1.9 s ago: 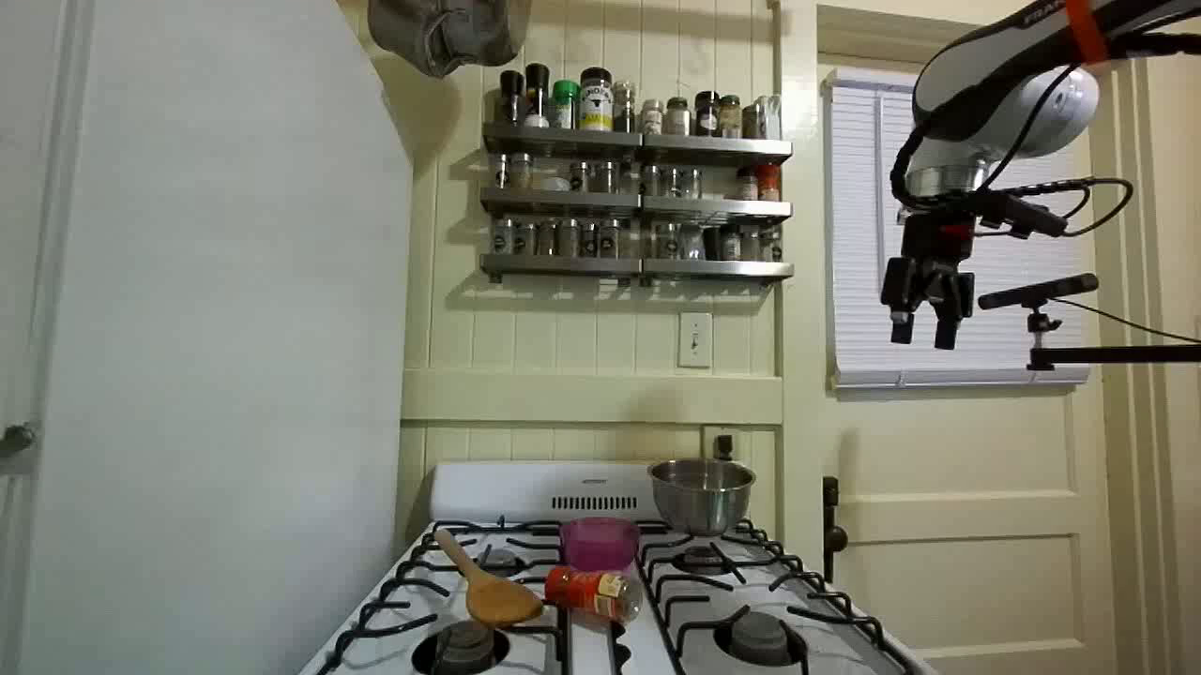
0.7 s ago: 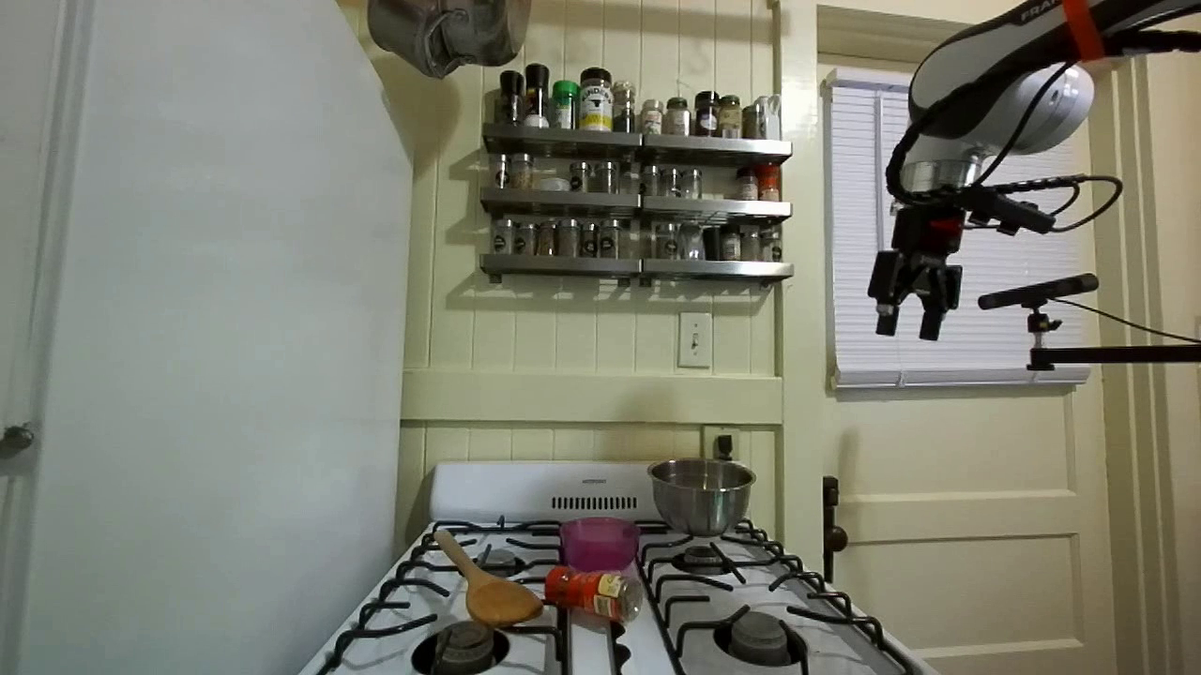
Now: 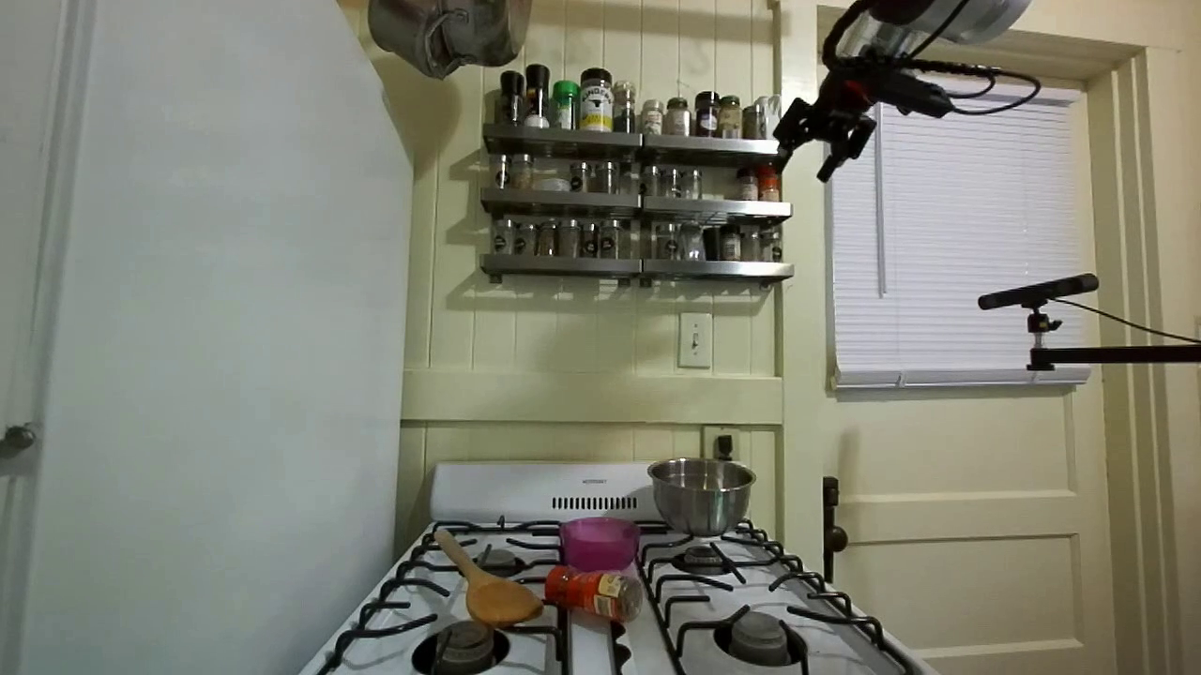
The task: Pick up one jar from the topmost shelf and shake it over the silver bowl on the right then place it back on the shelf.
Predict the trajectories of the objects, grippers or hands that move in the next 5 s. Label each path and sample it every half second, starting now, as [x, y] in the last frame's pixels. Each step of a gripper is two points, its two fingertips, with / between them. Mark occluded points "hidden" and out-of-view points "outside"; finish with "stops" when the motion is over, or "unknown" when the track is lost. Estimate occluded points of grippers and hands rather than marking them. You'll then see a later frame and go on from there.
small gray spice jar: [751, 124] [751, 124] [751, 124] [751, 124] [751, 124] [751, 124] [751, 124] [751, 124] [751, 123] [751, 119] [753, 97]
gripper: [819, 180]/[777, 174] [791, 110]/[750, 106] [795, 103]/[753, 100] [793, 105]/[752, 100] [773, 114]/[744, 110] [769, 121]/[742, 118] [763, 124]/[739, 121] [762, 125]/[737, 120] [759, 124]/[740, 121] [760, 120]/[740, 116] [761, 89]/[742, 85]

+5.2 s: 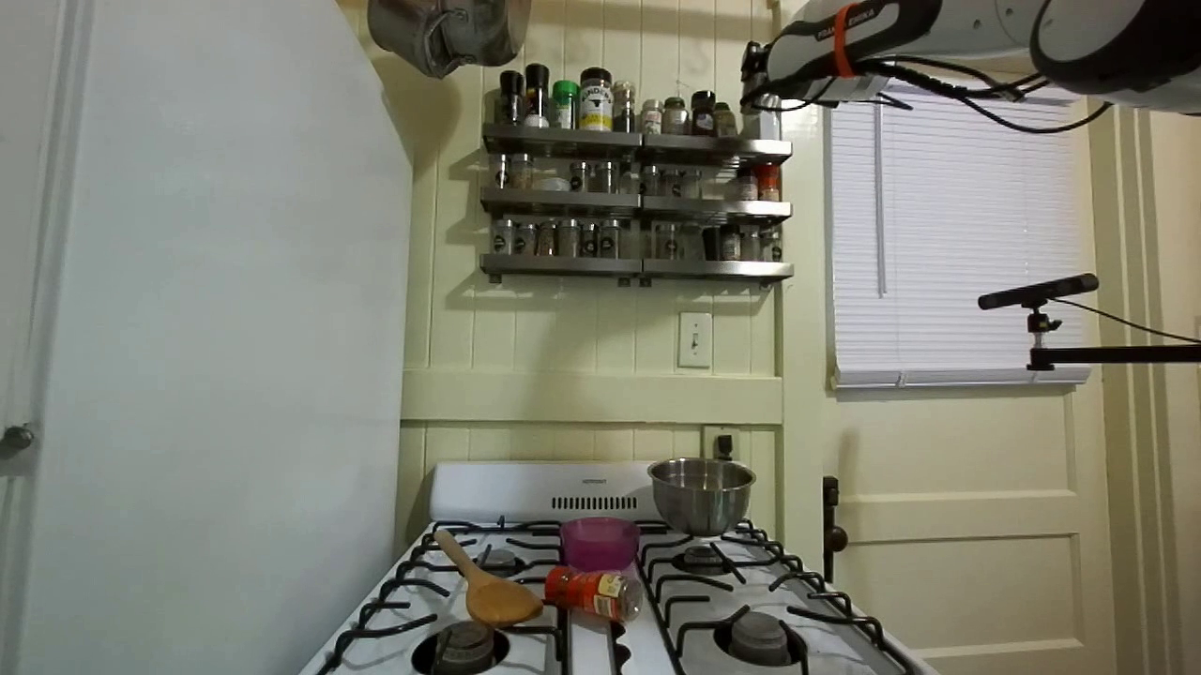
small gray spice jar: [754, 88] [748, 73] [742, 59] [736, 51] [737, 80] [759, 131] [765, 166] [771, 201] [768, 252] [757, 320] [746, 348]
gripper: [764, 81]/[744, 77] [758, 45]/[738, 37] [743, 42]/[727, 23] [744, 49]/[730, 28] [739, 90]/[725, 66] [772, 153]/[756, 128] [804, 218]/[786, 193] [784, 240]/[767, 216] [781, 262]/[764, 241] [771, 353]/[753, 336] [762, 376]/[744, 366]

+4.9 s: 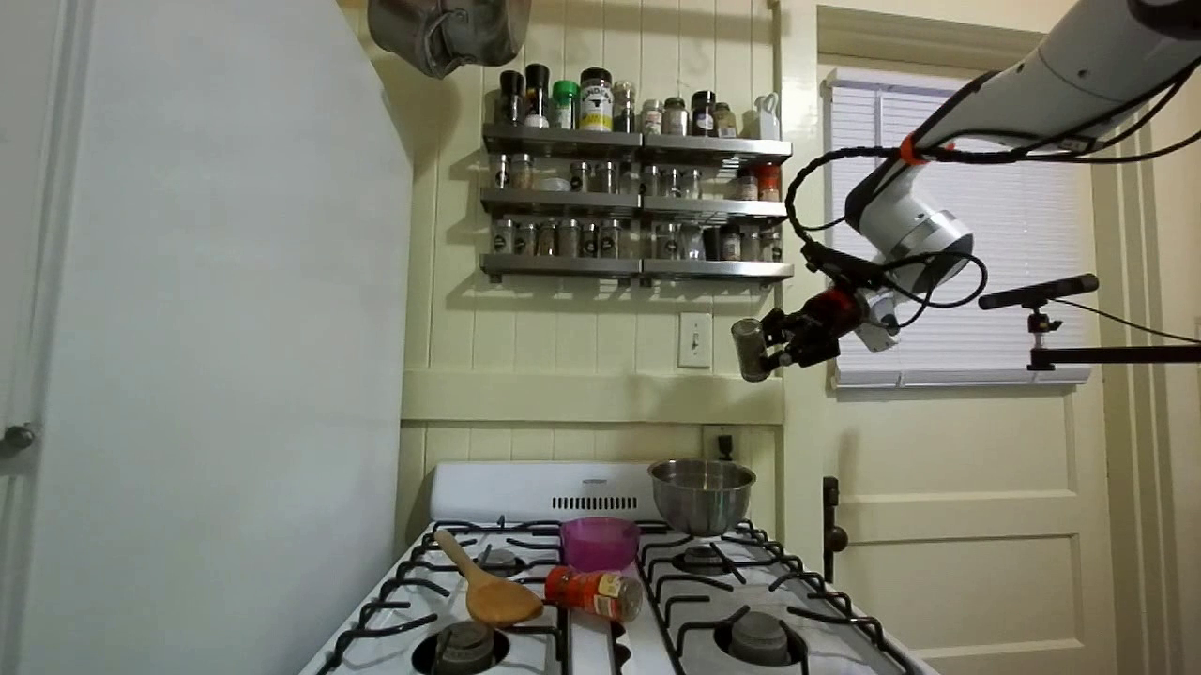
small gray spice jar: [751, 351] [733, 341] [726, 339] [718, 338] [710, 336] [711, 311] [710, 281] [707, 304] [709, 301] [719, 278] [731, 268]
gripper: [764, 371]/[745, 359] [745, 356]/[730, 350] [736, 356]/[725, 351] [726, 360]/[716, 356] [719, 348]/[711, 346] [715, 318]/[707, 318] [715, 296]/[706, 296] [721, 335]/[710, 336] [722, 317]/[705, 313] [741, 288]/[716, 280] [749, 265]/[721, 255]

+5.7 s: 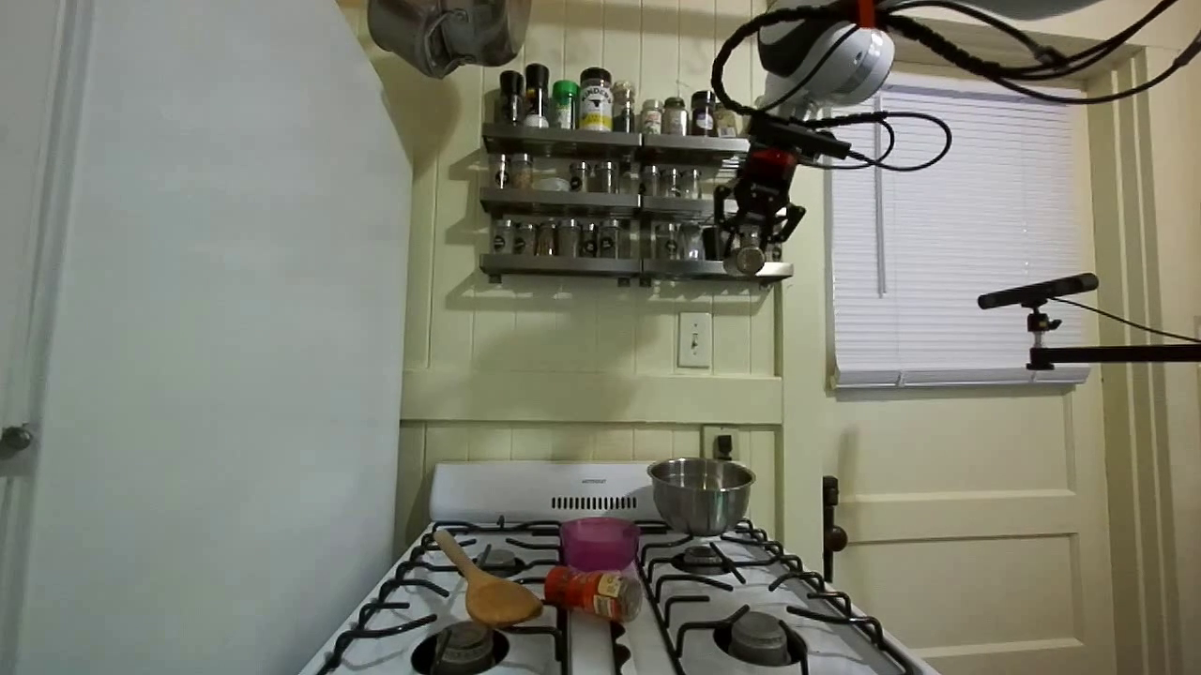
small gray spice jar: [747, 255] [763, 227] [779, 199] [741, 178] [720, 125] [740, 81] [751, 88] [760, 97] [767, 106] [763, 115] [756, 120]
gripper: [757, 267]/[729, 260] [774, 206]/[746, 203] [793, 196]/[764, 196] [752, 178]/[727, 175] [733, 114]/[710, 108] [753, 68]/[731, 64] [762, 72]/[740, 71] [772, 79]/[750, 78] [780, 92]/[759, 91] [776, 101]/[755, 100] [771, 109]/[750, 105]

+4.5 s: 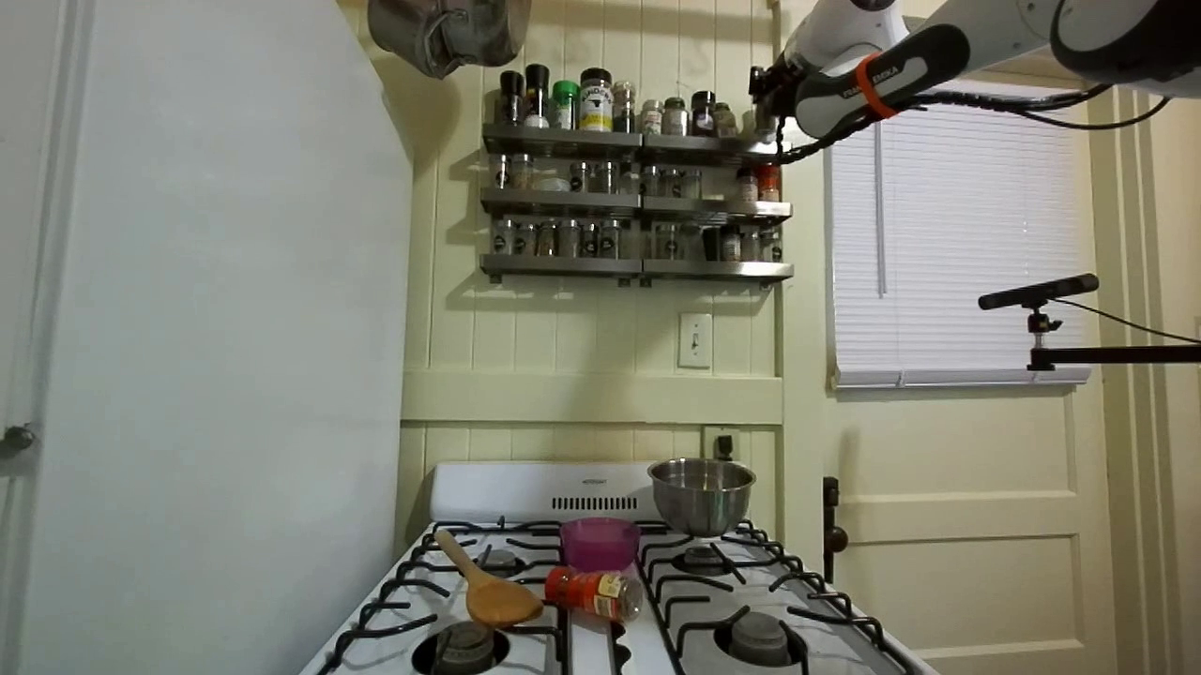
gripper: [776, 101]/[755, 99] [771, 108]/[750, 105] [767, 112]/[746, 108] [765, 111]/[745, 108] [767, 111]/[746, 108] [767, 111]/[747, 108] [761, 109]/[741, 106] [758, 119]/[738, 116] [759, 121]/[724, 116] [761, 96]/[718, 93] [781, 51]/[735, 45]

